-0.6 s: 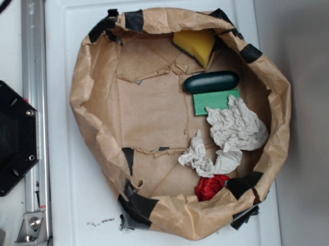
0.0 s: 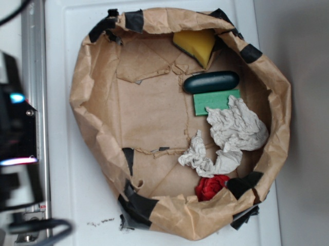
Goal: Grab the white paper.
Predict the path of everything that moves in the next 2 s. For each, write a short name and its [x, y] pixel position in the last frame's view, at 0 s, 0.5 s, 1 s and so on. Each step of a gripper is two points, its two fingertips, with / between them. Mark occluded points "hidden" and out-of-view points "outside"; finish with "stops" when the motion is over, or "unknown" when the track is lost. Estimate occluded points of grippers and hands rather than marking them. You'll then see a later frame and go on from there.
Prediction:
crumpled white paper: [227, 136] [227, 136] [227, 136] [229, 136] [234, 134]
crumpled red cloth: [212, 189] [212, 189] [213, 190] [216, 190] [220, 183]
black robot gripper: outside outside [199, 106]/[197, 147] [231, 107]/[230, 148] [247, 109]/[246, 148]

